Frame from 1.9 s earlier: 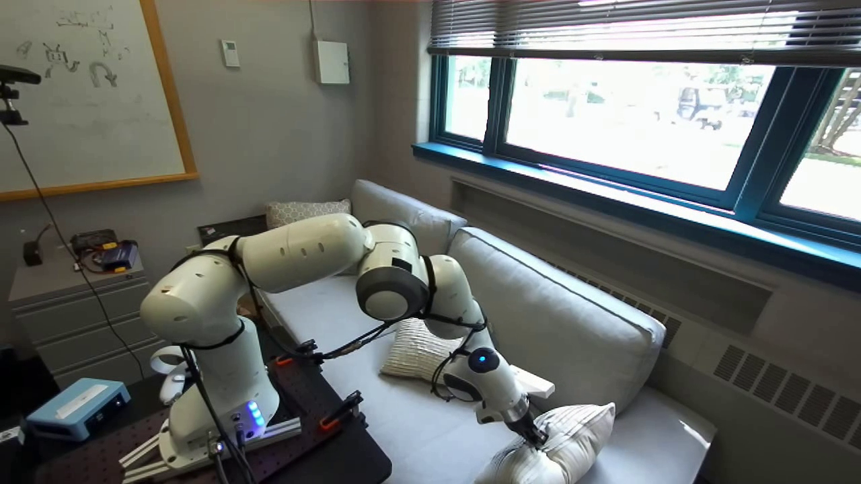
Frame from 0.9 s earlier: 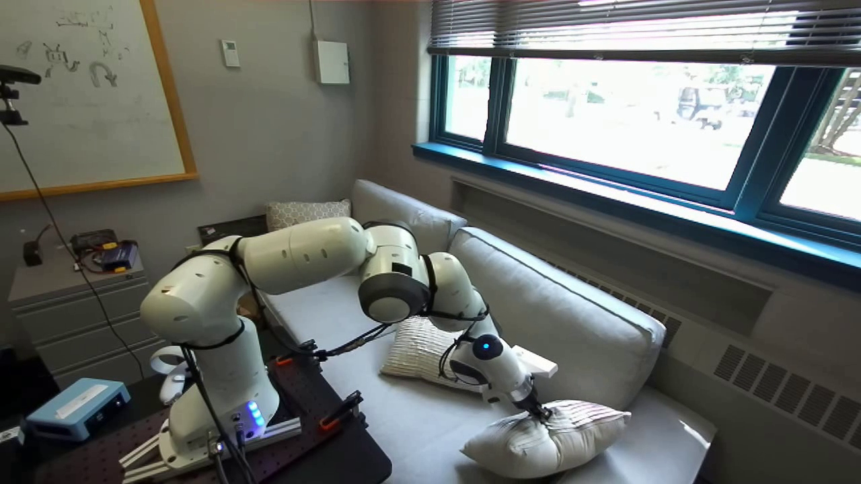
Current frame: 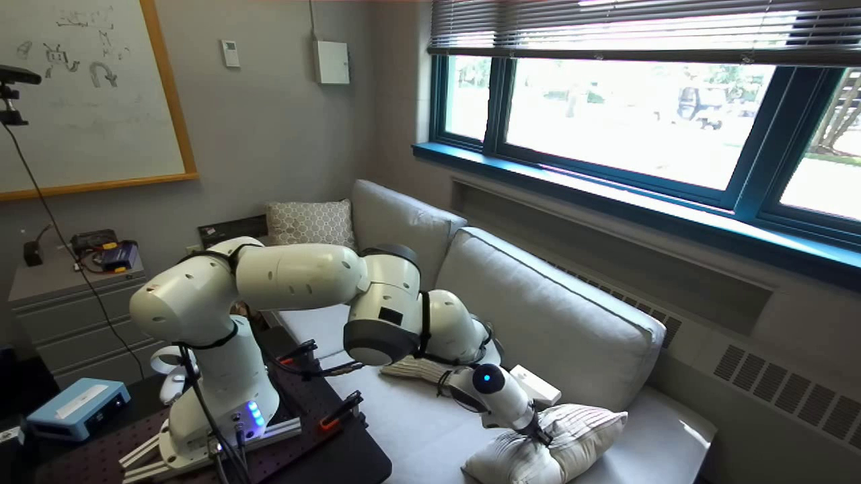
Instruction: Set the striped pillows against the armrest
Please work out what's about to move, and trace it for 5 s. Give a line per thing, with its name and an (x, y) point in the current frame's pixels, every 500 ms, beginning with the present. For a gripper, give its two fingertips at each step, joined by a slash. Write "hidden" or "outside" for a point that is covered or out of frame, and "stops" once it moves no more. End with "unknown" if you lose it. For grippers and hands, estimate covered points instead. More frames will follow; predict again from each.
gripper: (540, 441)/(541, 442) (551, 460)/(553, 462) (555, 459)/(573, 474) (570, 435)/(601, 456) (589, 390)/(623, 403) (567, 343)/(598, 347) (516, 322)/(542, 321) (480, 320)/(503, 317) (485, 320)/(509, 319) (484, 288)/(508, 291) (446, 297)/(467, 296)

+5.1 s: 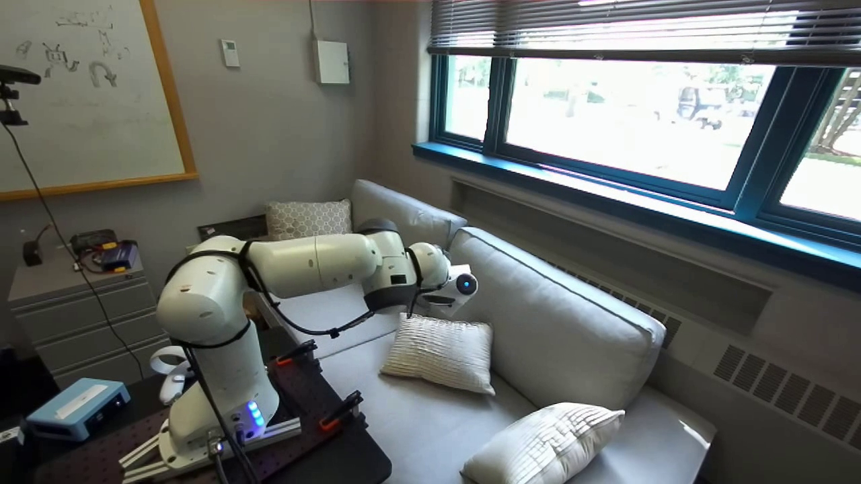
gripper: (439, 301)/(459, 299) (426, 314)/(445, 312) (424, 331)/(441, 332) (438, 334)/(454, 330) (454, 323)/(468, 312) (450, 328)/(465, 317) (445, 332)/(459, 322) (437, 333)/(451, 324) (438, 334)/(446, 329) (442, 331)/(443, 330) (448, 323)/(449, 323)

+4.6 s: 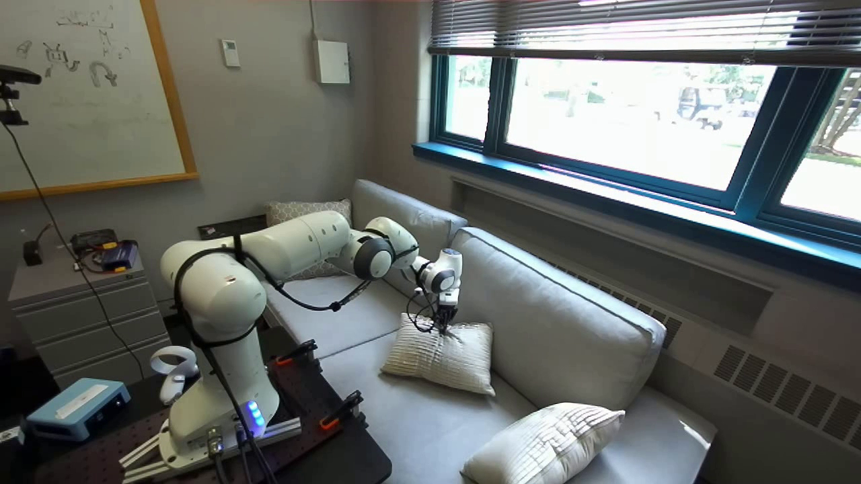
white striped pillow: (440, 354) (446, 346) (451, 342) (457, 342) (462, 339) (470, 329) (473, 327) (475, 326) (471, 325) (461, 330) (444, 349)
gripper: (443, 330)/(444, 330) (451, 320)/(452, 320) (464, 312)/(465, 312) (470, 319)/(471, 319) (471, 318)/(472, 318) (486, 288)/(487, 288) (478, 281)/(479, 281) (470, 298)/(471, 298) (471, 293)/(472, 293) (458, 300)/(458, 300) (438, 323)/(438, 323)

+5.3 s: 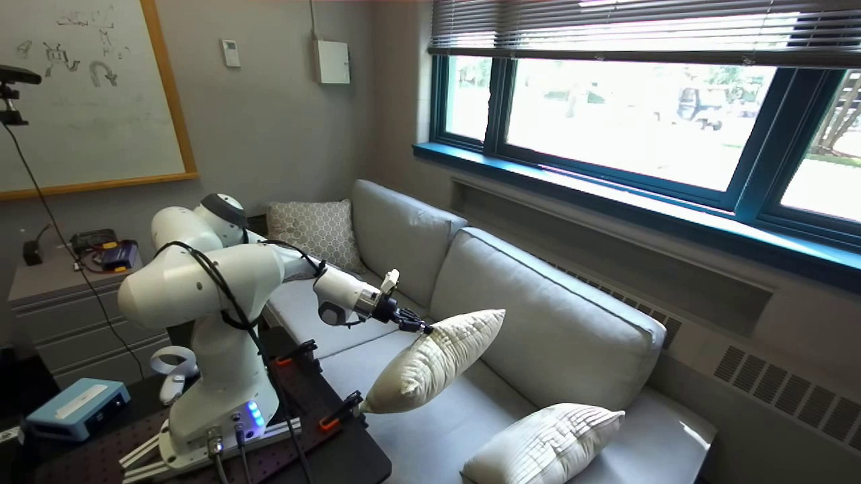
white striped pillow: (432, 362) (435, 363) (462, 361) (508, 386) (553, 413) (563, 410) (564, 389) (558, 371) (547, 363) (526, 367) (500, 381)
gripper: (431, 327)/(431, 327) (433, 329)/(434, 329) (461, 324)/(461, 324) (517, 348)/(518, 349) (572, 391)/(573, 392) (595, 390)/(596, 391) (589, 360)/(590, 360) (573, 336)/(574, 336) (553, 338)/(553, 339) (544, 312)/(544, 313) (536, 267)/(537, 267)

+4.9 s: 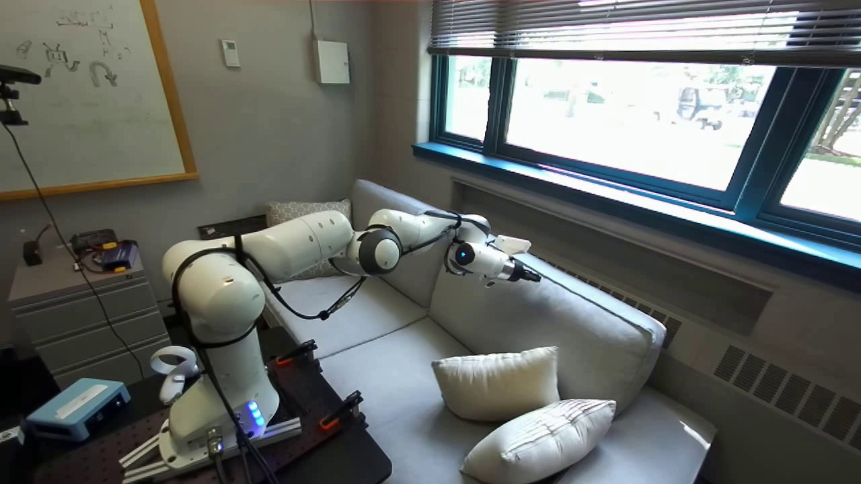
gripper: (538, 277)/(538, 277) (536, 267)/(537, 267) (514, 290)/(525, 293) (478, 286)/(498, 290) (463, 288)/(483, 287) (467, 290)/(486, 287) (482, 282)/(499, 272) (499, 302)/(515, 287) (491, 310)/(507, 295) (472, 313)/(487, 296) (476, 313)/(489, 294)

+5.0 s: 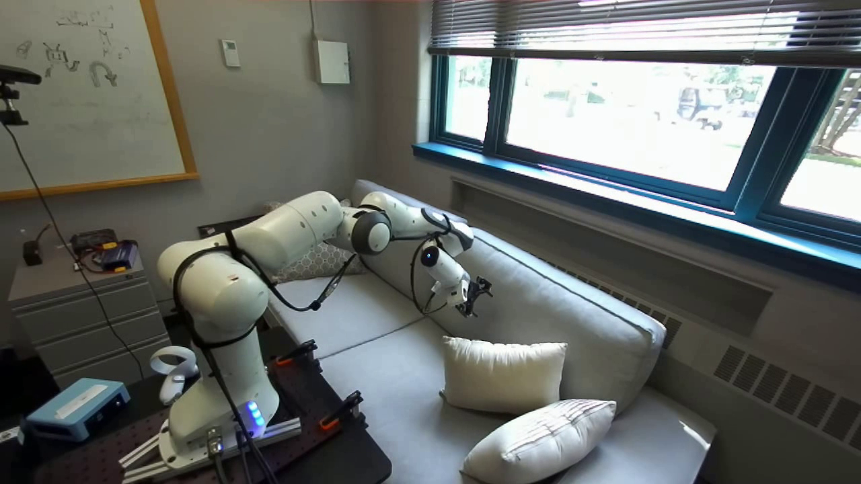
white striped pillow: (503, 375) (503, 375) (503, 375) (503, 375) (502, 375) (501, 376) (502, 376) (504, 376) (509, 385) (510, 402) (504, 418)
gripper: (476, 313)/(489, 294) (470, 341)/(482, 321) (470, 352)/(481, 332) (470, 348)/(476, 336) (455, 354)/(462, 343) (446, 360)/(455, 347) (450, 353)/(453, 350) (459, 349)/(460, 348) (484, 374)/(485, 373) (478, 438)/(480, 437) (469, 482)/(471, 482)

